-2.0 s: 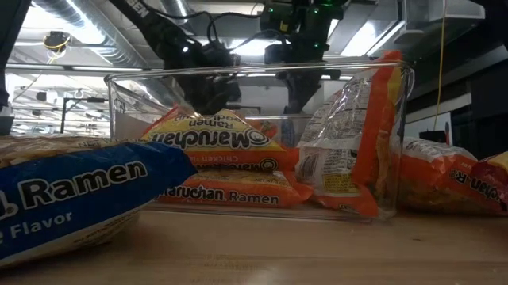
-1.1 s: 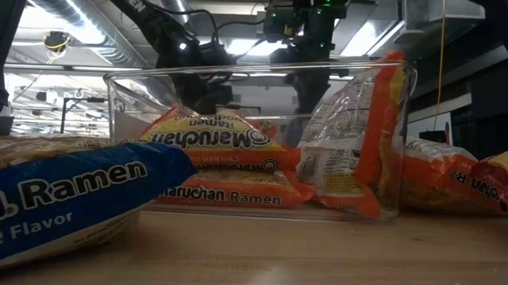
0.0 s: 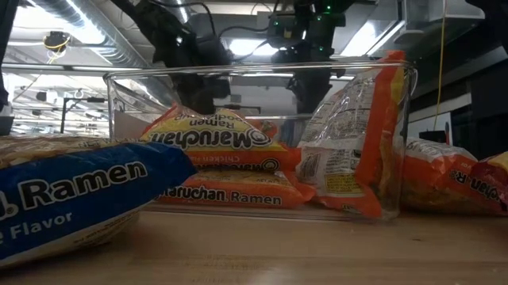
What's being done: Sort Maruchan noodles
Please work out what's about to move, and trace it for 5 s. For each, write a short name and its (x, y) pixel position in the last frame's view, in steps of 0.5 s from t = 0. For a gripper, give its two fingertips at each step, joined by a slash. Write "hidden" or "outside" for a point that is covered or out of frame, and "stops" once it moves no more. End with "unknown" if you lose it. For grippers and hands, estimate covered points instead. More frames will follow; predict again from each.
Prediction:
blue ramen packet: hidden hidden hidden hidden hidden hidden hidden hidden (161, 106) (208, 102) (246, 103)
robot's left gripper: (215, 142)/(215, 142) (160, 75)/(160, 73) (111, 113)/(111, 109) (74, 142)/(76, 143) (50, 159)/(54, 158) (13, 183)/(22, 178) (24, 181)/(25, 181) (101, 122)/(102, 122) (158, 67)/(159, 67) (216, 57)/(216, 57) (244, 84)/(244, 84)
robot's right gripper: (304, 115)/(300, 116) (310, 111)/(305, 114) (316, 109)/(311, 113) (319, 106)/(313, 110) (320, 105)/(314, 109) (323, 105)/(316, 109) (324, 104)/(318, 109) (332, 60)/(326, 65) (344, 27)/(339, 34) (348, 22)/(344, 28) (349, 22)/(344, 29)

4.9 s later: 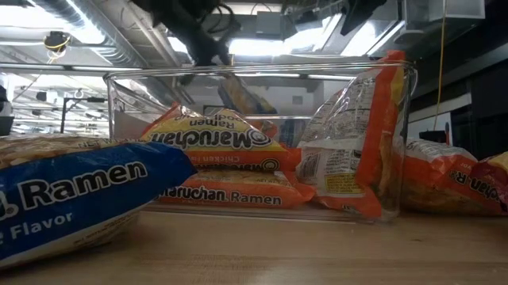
blue ramen packet: (245, 100) (251, 114) hidden hidden hidden hidden hidden hidden hidden hidden hidden
robot's left gripper: (238, 82)/(238, 81) (259, 100)/(260, 99) (256, 108)/(259, 105) (258, 103)/(264, 95) (236, 96)/(243, 92) (237, 133)/(243, 130) (236, 125)/(243, 121) (217, 129)/(223, 127) (219, 127)/(225, 124) (231, 107)/(236, 103) (239, 107)/(244, 104)
robot's right gripper: (348, 22)/(344, 29) (351, 23)/(346, 30) (352, 23)/(347, 30) (352, 23)/(347, 30) (351, 23)/(346, 30) (347, 22)/(342, 29) (312, 22)/(307, 28) (270, 109)/(267, 110) (267, 143)/(265, 142) (270, 136)/(266, 139) (261, 133)/(259, 133)

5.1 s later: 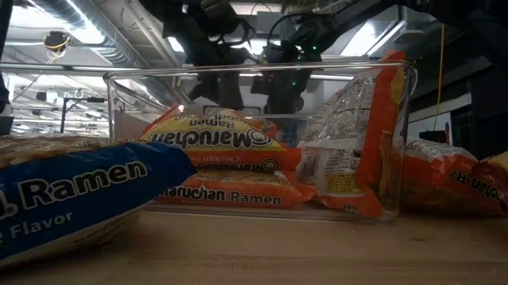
robot's left gripper: (237, 111)/(242, 108) (237, 127)/(241, 126) (227, 144)/(231, 143) (228, 158)/(233, 156) (231, 133)/(235, 130) (204, 101)/(209, 99) (197, 87)/(202, 84) (170, 83)/(174, 77) (106, 55)/(107, 35) (70, 82)/(66, 32) (48, 181)/(39, 158)
robot's right gripper: (264, 134)/(262, 134) (269, 128)/(268, 131) (269, 105)/(267, 109) (265, 125)/(263, 126) (256, 108)/(255, 110) (255, 132)/(257, 133) (259, 146)/(261, 147) (274, 80)/(275, 83) (306, 18)/(305, 23) (311, 19)/(311, 24) (312, 20)/(311, 25)

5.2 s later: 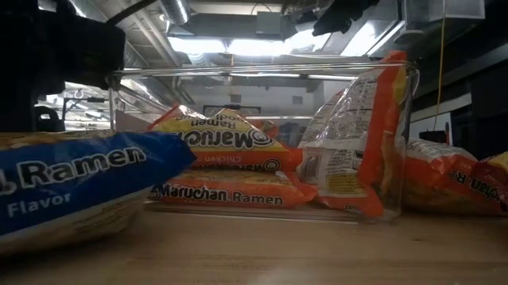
blue ramen packet: (60, 188) (62, 184) (65, 158) (67, 132) (70, 106) (122, 95) (174, 84) (211, 86) (219, 105) (221, 116) (225, 125)
clear plastic bin: (263, 141) (278, 141) stops
orange ramen packet: (225, 189) (236, 190) stops
orange and white ramen packet: (357, 141) (371, 142) (373, 142) stops
robot's left gripper: (42, 219)/(32, 208) (27, 223)/(23, 217) outside (22, 63)/(22, 62) (103, 70)/(103, 70) (158, 66)/(158, 66) (193, 64)/(193, 64) (218, 63)/(218, 62) (225, 87)/(225, 86) (226, 97)/(226, 97) (237, 104)/(237, 104)
robot's right gripper: (315, 23)/(313, 28) (316, 24)/(315, 30) (317, 25)/(315, 30) (317, 25)/(315, 30) (318, 26)/(316, 31) (319, 28)/(317, 32) (319, 28)/(317, 32) (321, 30)/(319, 34) (325, 33)/(322, 37) (325, 32)/(322, 37) (320, 45)/(317, 49)

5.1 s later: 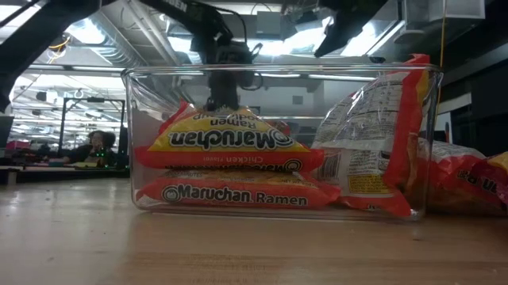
robot's left gripper: (236, 110)/(236, 110) (244, 116)/(244, 115) (255, 117)/(255, 112) (252, 123)/(252, 120) (247, 100)/(249, 98) (218, 55)/(225, 55) (215, 27)/(222, 25) (216, 27)/(223, 25) (220, 24)/(227, 21) (220, 24)/(226, 21) (225, 17)/(230, 8)
robot's right gripper: (319, 46)/(316, 51) (316, 53)/(314, 57) (316, 50)/(312, 54) (300, 68)/(298, 72) (269, 66)/(269, 69) (258, 75)/(260, 78) (232, 91)/(234, 94) (240, 121)/(244, 123) (245, 132)/(250, 134) (245, 108)/(250, 111) (331, 53)/(333, 56)

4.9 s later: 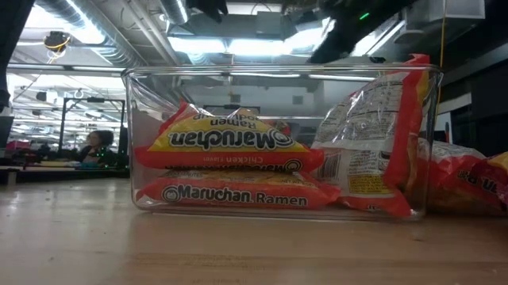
red ramen packet: hidden hidden hidden hidden hidden hidden hidden hidden hidden (352, 36) (343, 26)
robot's left gripper: (222, 22)/(227, 14) (249, 7)/outside (259, 1)/outside (256, 1)/outside (256, 1)/outside outside (260, 2)/outside (289, 17)/(289, 1) (302, 58)/(305, 41) (303, 60)/(308, 36) (310, 48)/(314, 22)
robot's right gripper: (306, 59)/(308, 62) (406, 97)/(407, 102) (402, 126)/(408, 133) (401, 157)/(413, 162) (392, 180)/(412, 188) (399, 189)/(409, 192) (389, 171)/(390, 171) (381, 118)/(381, 118) (377, 92)/(377, 92) (362, 39)/(362, 39) (353, 10)/(353, 10)

